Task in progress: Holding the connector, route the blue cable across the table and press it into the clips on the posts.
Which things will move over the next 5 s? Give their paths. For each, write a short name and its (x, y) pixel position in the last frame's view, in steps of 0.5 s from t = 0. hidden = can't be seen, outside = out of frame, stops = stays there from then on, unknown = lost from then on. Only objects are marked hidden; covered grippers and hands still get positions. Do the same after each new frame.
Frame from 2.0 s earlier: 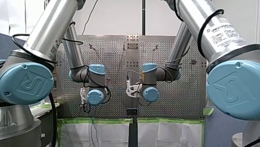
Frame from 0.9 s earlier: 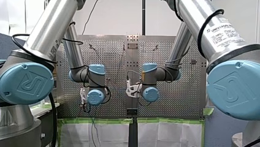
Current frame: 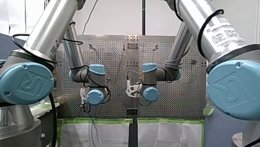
robot's left gripper: (106, 89) (106, 89) (106, 89) (106, 89) (106, 89) (106, 89) (106, 89) (105, 90) (103, 101) (101, 101) (96, 93)
robot's right gripper: (139, 88) (139, 88) (139, 88) (139, 88) (139, 88) (139, 88) (138, 98) (138, 98) (138, 98) (138, 92) (133, 79)

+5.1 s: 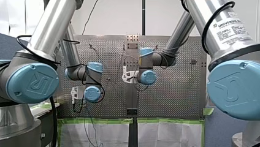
thin blue cable with connector: (94, 115) (93, 108) (92, 104) (90, 100) (89, 96) (88, 94) (88, 95) stops
robot's left gripper: (96, 91) (94, 80) (93, 71) (90, 62) (85, 50) (82, 40) (83, 43) (83, 44) (82, 45) (82, 46) (83, 49)
robot's right gripper: (133, 77) (132, 66) (128, 69) (125, 63) (120, 61) (116, 57) (114, 49) (112, 49) (111, 50) (111, 41) (113, 40)

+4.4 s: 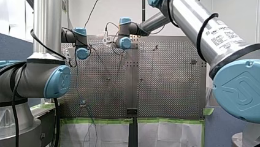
robot's left gripper: (82, 46) (83, 48) (86, 54) (84, 55) (84, 53) (84, 55) (85, 51) (90, 46) (95, 44) (97, 45) (98, 46)
robot's right gripper: (111, 43) (112, 40) (115, 41) (114, 43) (112, 49) (114, 53) stops

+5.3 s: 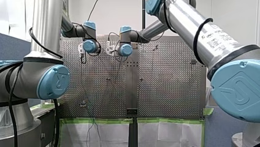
thin blue cable with connector: (90, 97) (90, 97) (90, 98) (90, 98) (91, 97) (92, 96) (92, 95) (92, 94) (93, 93) (93, 93) (95, 91)
robot's left gripper: (99, 48) (98, 49) (97, 52) (96, 54) (96, 65) (96, 75) (97, 78) (99, 80) (100, 81) (100, 79) (101, 79)
robot's right gripper: (115, 53) (115, 53) (116, 54) (117, 61) (118, 66) (119, 74) (119, 76) (121, 77) (122, 79) (125, 79) (127, 76)

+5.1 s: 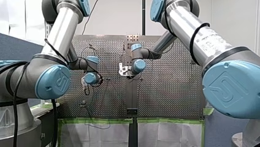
thin blue cable with connector: (95, 91) (95, 91) (95, 90) (96, 90) (96, 90) (96, 90) (97, 90) (97, 90) (97, 90) (97, 88) (98, 83)
robot's left gripper: (101, 79) (100, 79) (99, 79) (102, 78) (108, 77) (113, 76) (116, 78) (118, 76) (118, 76) (117, 76) (116, 70)
robot's right gripper: (128, 76) (130, 76) (130, 76) (130, 76) (130, 76) (133, 76) (132, 75) (132, 75) (132, 75) (132, 75) (132, 66)

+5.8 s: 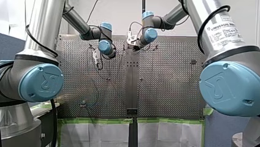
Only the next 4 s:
thin blue cable with connector: (99, 75) (99, 74) (100, 73) (101, 72) (102, 71) stops
robot's left gripper: (113, 54) (114, 42) (117, 47) (117, 48) (118, 49) (117, 49) (117, 50) (118, 47) (120, 38)
robot's right gripper: (134, 49) (136, 36) (138, 41) (137, 45) (140, 46) (145, 46) stops

